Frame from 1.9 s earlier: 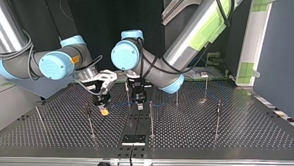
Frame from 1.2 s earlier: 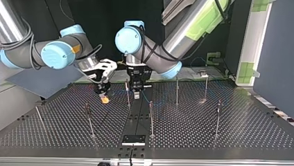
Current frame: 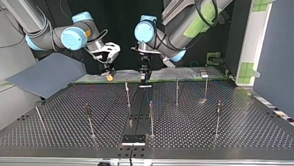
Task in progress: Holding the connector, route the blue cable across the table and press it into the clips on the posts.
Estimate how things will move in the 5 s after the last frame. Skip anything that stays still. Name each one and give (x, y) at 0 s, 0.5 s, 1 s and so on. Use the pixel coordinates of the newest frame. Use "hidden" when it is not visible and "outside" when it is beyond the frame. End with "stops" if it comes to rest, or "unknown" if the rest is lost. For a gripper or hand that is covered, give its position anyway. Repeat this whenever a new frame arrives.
robot's left gripper: (143, 78) (145, 66) (140, 76) (136, 79) (137, 85) (141, 90) (140, 95) (141, 91) (133, 84) (121, 78) (113, 70)
robot's right gripper: (112, 75) (113, 72) (111, 73) (107, 78) (105, 81) (100, 85) (98, 89) (98, 90) (97, 90) (91, 90) (90, 90)

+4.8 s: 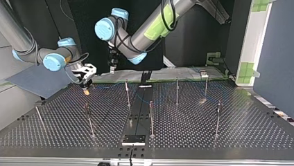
robot's left gripper: (113, 70) (115, 71) (112, 74) (110, 82) (113, 85) (114, 86) (115, 86) (114, 84) (112, 84) (114, 86) (113, 87)

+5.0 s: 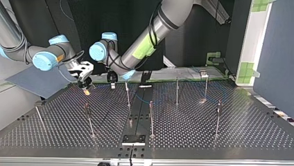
blue cable with connector: (160, 100) (160, 100) (160, 100) (160, 100) (158, 101) (157, 102) (155, 102) stops
robot's left gripper: (113, 87) (109, 86) (109, 87) (111, 87) (110, 91) (109, 92) (106, 95) (107, 98) (106, 104) (113, 112) (113, 114)
robot's right gripper: (90, 90) (90, 90) (90, 90) (91, 90) (82, 98) (79, 100) (72, 104) (68, 107) (66, 109) (64, 110) (61, 112)

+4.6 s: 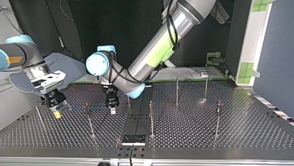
robot's left gripper: (114, 113) (113, 113) (108, 110) (100, 104) (105, 107) (114, 106) (112, 91) (110, 66) (88, 38) (94, 32) (110, 42)

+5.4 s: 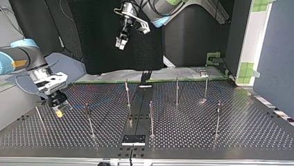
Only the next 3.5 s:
robot's left gripper: (120, 47) (131, 51) (144, 51) (156, 47) (171, 41) (178, 40) stops

